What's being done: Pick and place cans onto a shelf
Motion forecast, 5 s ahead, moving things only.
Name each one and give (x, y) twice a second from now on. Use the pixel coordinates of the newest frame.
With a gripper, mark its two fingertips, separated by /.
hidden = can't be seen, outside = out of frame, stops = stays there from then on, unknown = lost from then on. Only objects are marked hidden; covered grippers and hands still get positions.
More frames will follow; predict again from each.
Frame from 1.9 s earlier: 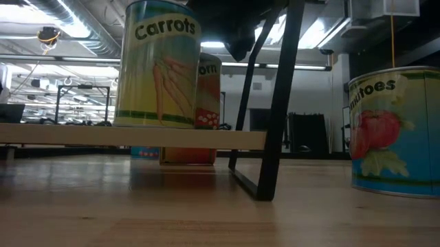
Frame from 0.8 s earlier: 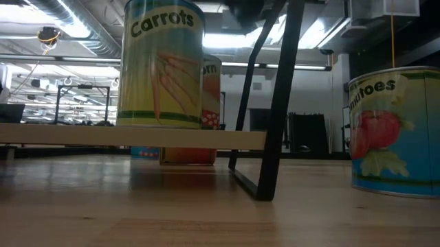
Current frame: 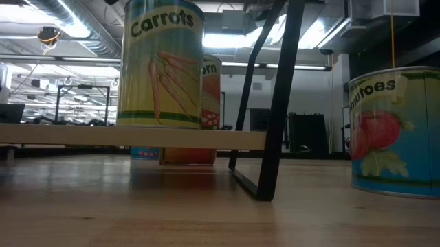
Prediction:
carrots can: (162, 62) (162, 62) (162, 62) (167, 64) (185, 71) stops
left gripper: outside (67, 21)/(74, 19) (70, 51)/(78, 49) (93, 61)/(102, 58) (104, 64)/(113, 61) outside outside (151, 49)/(162, 47) (148, 57)/(159, 54) (145, 78)/(160, 74) (144, 99)/(162, 97)
right gripper: outside outside outside outside outside outside outside (298, 47)/(302, 49) (294, 55)/(298, 58) (290, 63)/(294, 66) (289, 65)/(293, 68)

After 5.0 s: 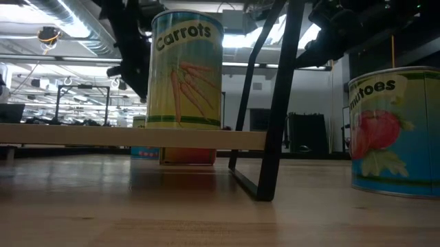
blue cherries can: (146, 137) (146, 137) (146, 137) (148, 138) (137, 113) (124, 82) (101, 58) (44, 59) (8, 62) (2, 78) (0, 87)
left gripper: (144, 99)/(162, 97) (140, 115)/(159, 113) (138, 122)/(157, 121) (140, 123)/(150, 123) (129, 95)/(137, 93) (115, 59)/(123, 56) (92, 31)/(100, 26) (37, 30)/(45, 25) (2, 32)/(10, 28) (0, 50)/(5, 46) (0, 59)/(3, 54)

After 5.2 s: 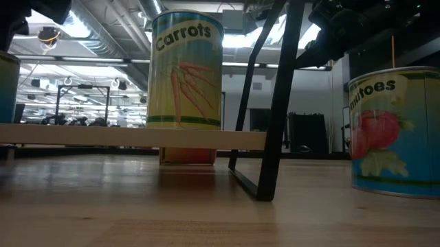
red pineapple can: (188, 148) (188, 148) (188, 148) (188, 148) (188, 148) (189, 148) (190, 148) (192, 148) (198, 143) (204, 138) (209, 134)
left gripper: (0, 58)/(3, 54) (0, 54)/(4, 51) (19, 59)/(23, 57) (65, 78)/(69, 77) (111, 98)/(116, 97) (136, 111)/(142, 111) (146, 121)/(155, 121) (157, 130)/(168, 130) (168, 124)/(178, 123) (178, 118)/(187, 115) (187, 113)/(194, 108)
right gripper: (289, 65)/(293, 68) (289, 65)/(293, 68) (285, 70)/(289, 73) (275, 83)/(280, 85) (266, 95)/(270, 98) (254, 109)/(259, 112) (240, 124)/(246, 127) (225, 139)/(234, 141) (226, 143)/(236, 145) (227, 146)/(238, 148) (228, 149)/(239, 150)

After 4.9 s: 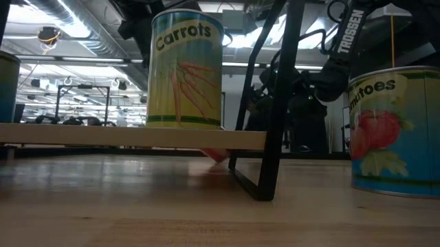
red pineapple can: (209, 134) (211, 133) (213, 133) (216, 132) (217, 132) (220, 133) (223, 133) (224, 133) (228, 133) (231, 133) (227, 139)
left gripper: (187, 113)/(194, 108) (189, 112)/(196, 107) (191, 111)/(198, 106) (194, 110)/(201, 105) (197, 110)/(204, 104) (201, 110)/(208, 104) (207, 110)/(214, 105) (213, 112)/(221, 107) (220, 112)/(229, 108) (225, 110)/(235, 107) (226, 110)/(236, 107)
right gripper: (228, 149)/(239, 150) (229, 151)/(240, 151) (230, 152)/(240, 152) (230, 154)/(241, 154) (231, 158)/(241, 156) (233, 159)/(242, 157) (236, 159)/(245, 157) (238, 161)/(246, 159) (242, 163)/(249, 161) (247, 161)/(255, 159) (257, 150)/(267, 150)

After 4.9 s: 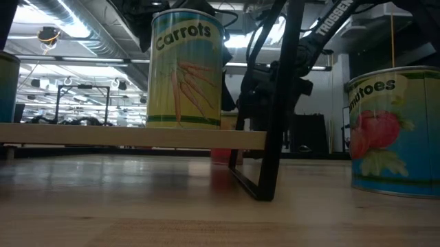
red pineapple can: (228, 139) (225, 139) (225, 139) (225, 139) (225, 139) (225, 139) (224, 139) (221, 139) (213, 139) (201, 132) (171, 97)
left gripper: (225, 112)/(235, 108) (230, 105)/(238, 101) (232, 97)/(241, 91) (229, 94)/(237, 85) (210, 102)/(219, 97) (209, 117)/(219, 113) (208, 122)/(217, 119) (205, 122)/(211, 120) (197, 122)/(203, 120) (187, 114)/(193, 111) (163, 74)/(169, 72)
right gripper: (256, 150)/(265, 150) (263, 151)/(273, 150) (265, 148)/(275, 147) (265, 123)/(274, 123) (263, 97)/(270, 101) (254, 91)/(257, 95) (252, 89)/(254, 93) stops

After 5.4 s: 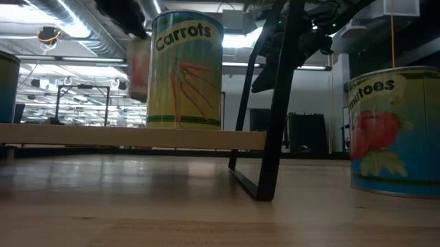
red pineapple can: (147, 70) (82, 41) (58, 56) (54, 81) (57, 87) stops
left gripper: (144, 43)/(151, 40) (80, 3)/(88, 2) (45, 14)/(54, 14) (40, 45)/(48, 43) (39, 49)/(50, 48) (45, 35)/(55, 34) outside (103, 12)/(136, 10) stops
right gripper: (251, 89)/(254, 93) (251, 89)/(254, 93) (250, 88)/(254, 92) (245, 86)/(249, 90) (244, 86)/(248, 89) (244, 85)/(248, 89) (273, 70)/(280, 73) (309, 73)/(314, 76) (342, 91)/(349, 93) (366, 108)/(377, 109) (378, 117)/(392, 117)

